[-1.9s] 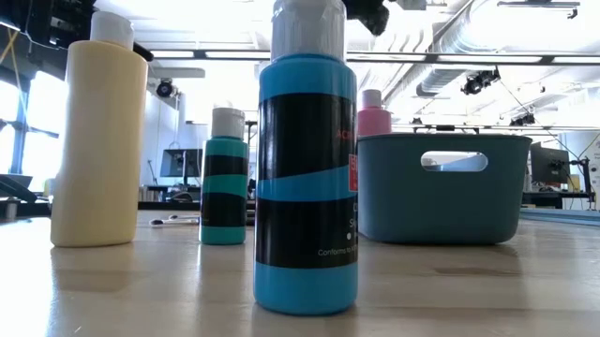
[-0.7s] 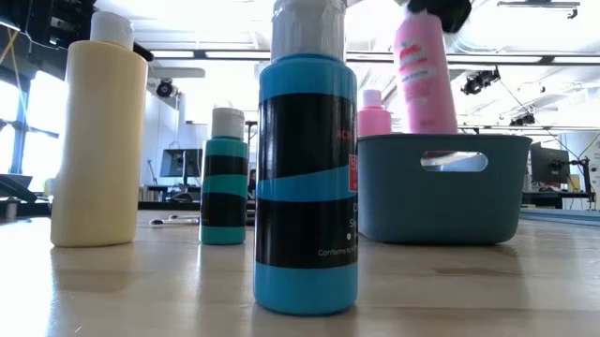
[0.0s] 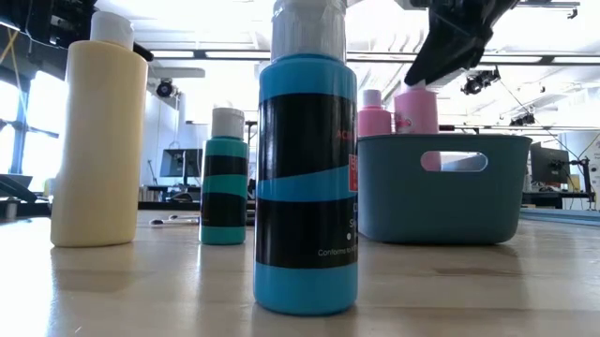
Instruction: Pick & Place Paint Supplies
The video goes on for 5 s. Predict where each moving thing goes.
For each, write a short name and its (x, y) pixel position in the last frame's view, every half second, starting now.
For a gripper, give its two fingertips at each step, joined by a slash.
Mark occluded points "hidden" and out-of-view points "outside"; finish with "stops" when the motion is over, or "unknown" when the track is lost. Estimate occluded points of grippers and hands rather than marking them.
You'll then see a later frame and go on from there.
pink paint bottle: (418, 146) (416, 163) stops
robot's right gripper: (408, 83)/(410, 88) (404, 102)/(408, 107) (406, 102)/(410, 109) (405, 102)/(409, 109) (403, 99)/(410, 111) (413, 80)/(414, 99) (447, 23)/(439, 57) (464, 9)/(454, 45) (461, 17)/(454, 40) (462, 18)/(454, 39) (458, 20)/(451, 41)

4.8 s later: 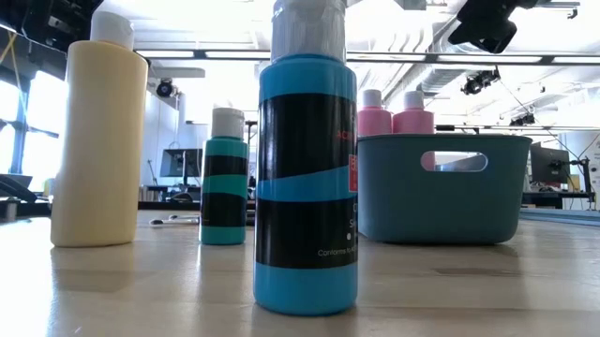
robot's left gripper: (152, 64)/(152, 64) (149, 61)/(149, 61) (137, 50)/(137, 50) (130, 40)/(130, 40) (136, 45)/(136, 45) (174, 44)/(174, 44) (177, 14)/(177, 14) outside outside (93, 23)/(93, 23) (67, 18)/(64, 17)
robot's right gripper: (458, 20)/(451, 41) (433, 1)/(429, 21) outside/(409, 16) outside/(377, 6) outside/(356, 16) (346, 15)/(344, 29) (346, 15)/(344, 28) (346, 15)/(344, 29) (347, 15)/(345, 29) (349, 10)/(345, 25) (349, 10)/(345, 25)

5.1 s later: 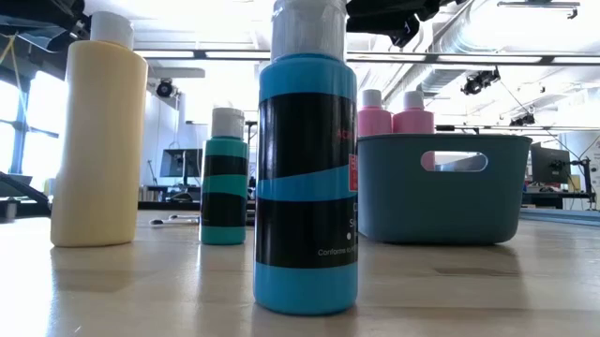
robot's left gripper: (63, 16)/(61, 15) (65, 17)/(63, 15) (75, 15)/(72, 14) outside outside outside outside (209, 4)/(209, 3) (226, 24)/(225, 23) (244, 47)/(244, 46) (247, 65)/(247, 64)
robot's right gripper: (349, 10)/(345, 25) (349, 10)/(345, 25) (348, 10)/(345, 25) (348, 10)/(345, 25) (348, 10)/(345, 25) (348, 10)/(345, 25) (348, 12)/(345, 26) (354, 33)/(353, 44) (358, 50)/(359, 56) (364, 64)/(367, 67) (362, 58)/(364, 63)

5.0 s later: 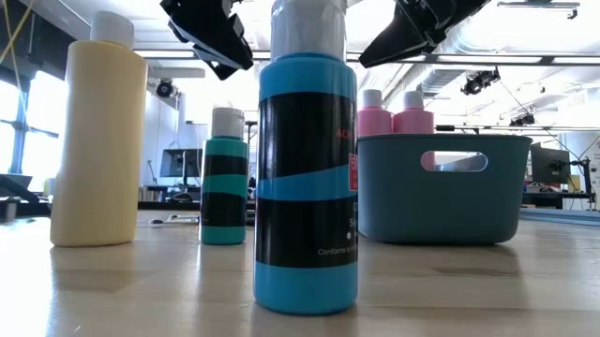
robot's left gripper: (247, 65)/(247, 64) (247, 65)/(246, 64) (247, 79)/(246, 79) (255, 44)/(254, 43) (257, 61)/(257, 60) (245, 71)/(238, 61) (249, 81)/(232, 55) (236, 127)/(216, 107) (236, 151)/(216, 135) (238, 151)/(222, 138) (248, 151)/(236, 143)
robot's right gripper: (362, 58)/(364, 63) (407, 4)/(401, 15) (408, 4)/(402, 15) (400, 15)/(397, 26) (404, 23)/(400, 33) (406, 27)/(403, 37) stops

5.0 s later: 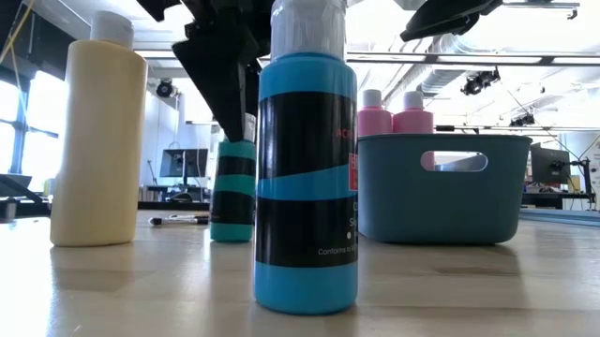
teal paint bottle with black label: (236, 178) (249, 181) (267, 183) hidden hidden hidden hidden hidden hidden hidden hidden
robot's left gripper: (248, 151)/(236, 143) (260, 154)/(251, 150) (274, 160)/(269, 157) (278, 164)/(277, 160) (280, 163)/(279, 160) (289, 162)/(288, 159) (286, 163)/(285, 161) (288, 162)/(288, 159) (291, 162)/(291, 157) (306, 143)/(307, 135) (309, 57)/(308, 42)

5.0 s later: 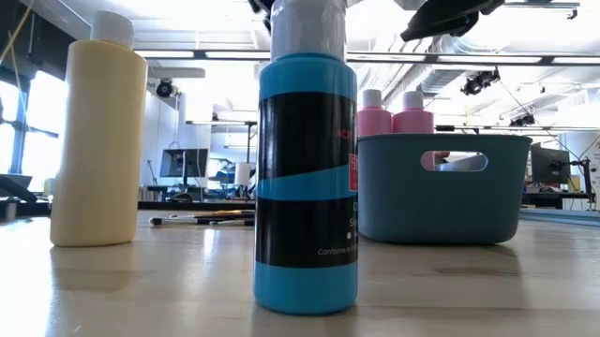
robot's left gripper: (309, 57)/(308, 42) outside outside (146, 2)/outside (147, 2)/outside (158, 29)/outside (166, 59)/(111, 33) (171, 64)/(124, 41) stops
robot's right gripper: (409, 29)/(404, 39) (406, 36)/(400, 45) (402, 29)/(397, 39) (398, 21)/(393, 31) stops

